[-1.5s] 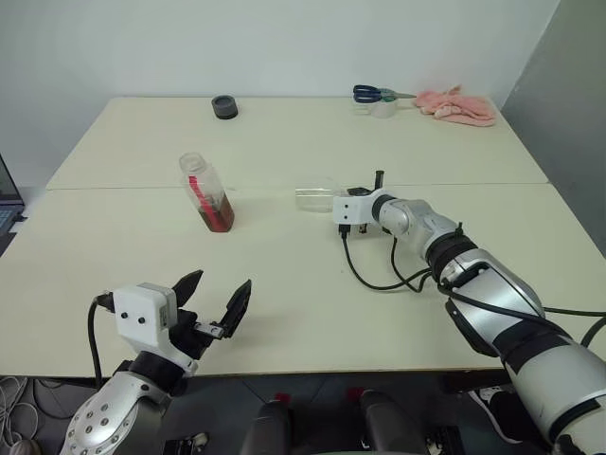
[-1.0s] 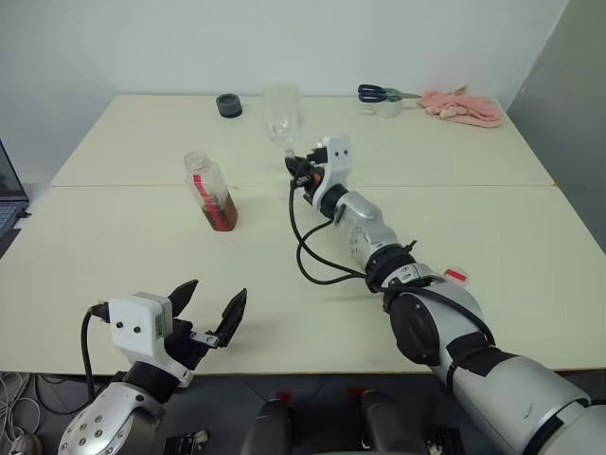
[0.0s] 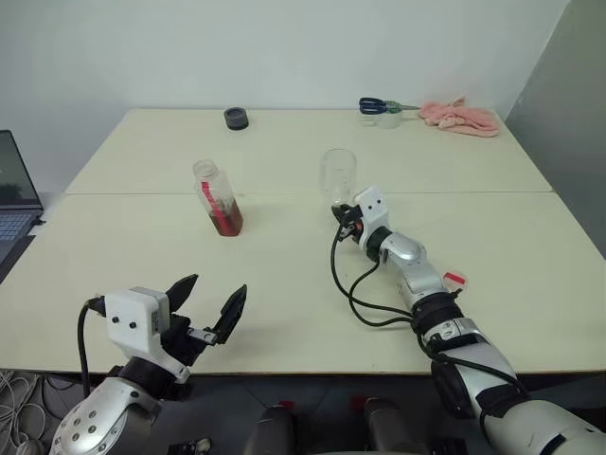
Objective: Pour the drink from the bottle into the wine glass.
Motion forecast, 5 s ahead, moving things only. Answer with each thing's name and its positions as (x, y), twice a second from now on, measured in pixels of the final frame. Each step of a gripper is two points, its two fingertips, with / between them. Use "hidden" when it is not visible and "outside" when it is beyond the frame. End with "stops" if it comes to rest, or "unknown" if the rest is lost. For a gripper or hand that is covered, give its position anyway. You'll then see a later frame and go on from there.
clear wine glass: (337, 191) (334, 178) (331, 165) (326, 169) (322, 174) (320, 177) (321, 177) (326, 176) stops
clear bottle with red stripe: (218, 198) (211, 198) (204, 197) (203, 197) (203, 196) (204, 196) (205, 195) (212, 191) stops
left gripper: (198, 274)/(246, 284) (189, 273)/(239, 283) (180, 272)/(231, 282) (182, 270)/(232, 280) (183, 270)/(233, 279) (184, 269)/(234, 278) (170, 280)/(220, 280) (154, 257)/(201, 254) (162, 220)/(206, 223) (184, 204)/(223, 212) (195, 187)/(234, 195)
right gripper: (332, 208)/(340, 205) (329, 196)/(336, 193) (325, 184)/(332, 181) (317, 190)/(329, 185) (310, 198)/(327, 190) (303, 207)/(327, 194) (339, 231)/(361, 204) (343, 262)/(355, 220) (337, 250)/(355, 208) (338, 244)/(359, 205) (340, 244)/(362, 205)

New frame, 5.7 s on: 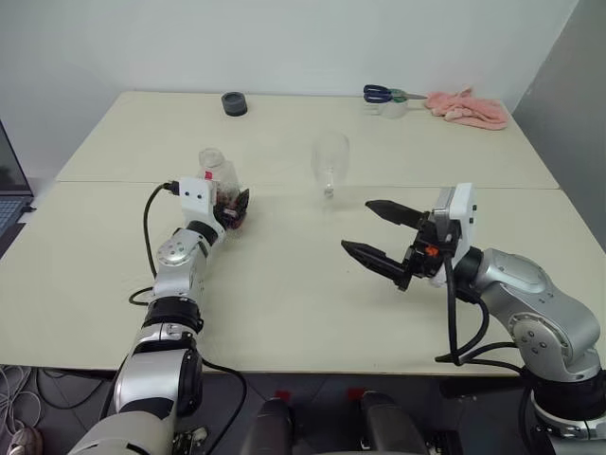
clear bottle with red stripe: (222, 188) (214, 189) (254, 112) (273, 123) (277, 114) (281, 111) (281, 105) (281, 101) (279, 99) stops
left gripper: (209, 183)/(249, 189) (198, 185)/(233, 188) (238, 111)/(272, 122) (266, 107)/(290, 136) (271, 95)/(283, 127) (276, 90)/(280, 126) (281, 84)/(278, 120) (282, 82)/(277, 118) (280, 80)/(275, 116) stops
right gripper: (341, 241)/(365, 203) (343, 238)/(367, 200) (355, 190)/(389, 160) (359, 191)/(397, 166) (357, 196)/(394, 172) stops

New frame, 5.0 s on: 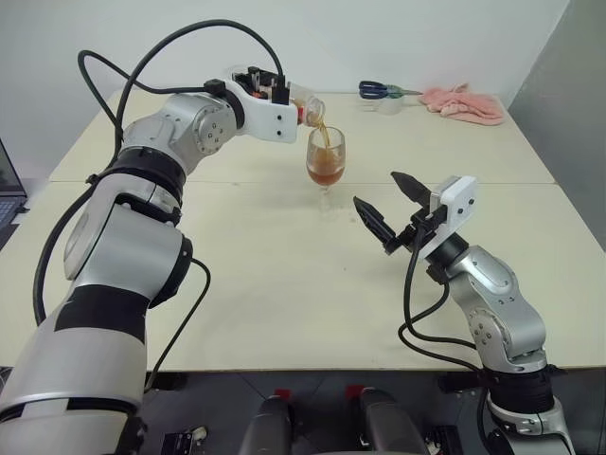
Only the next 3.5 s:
clear bottle with red stripe: (276, 97) (276, 97) (284, 96) (255, 40) (206, 172) (213, 190) (217, 188) (212, 191)
left gripper: (277, 77)/(273, 114) (277, 77)/(273, 114) (276, 76)/(284, 112) (232, 27)/(276, 37) (189, 173)/(225, 173) (198, 185)/(233, 187) (200, 183)/(237, 186) (196, 198)/(240, 204)
right gripper: (354, 196)/(391, 173) (353, 196)/(391, 173) (353, 198)/(390, 173) (344, 214)/(375, 180) (333, 250)/(354, 209) stops

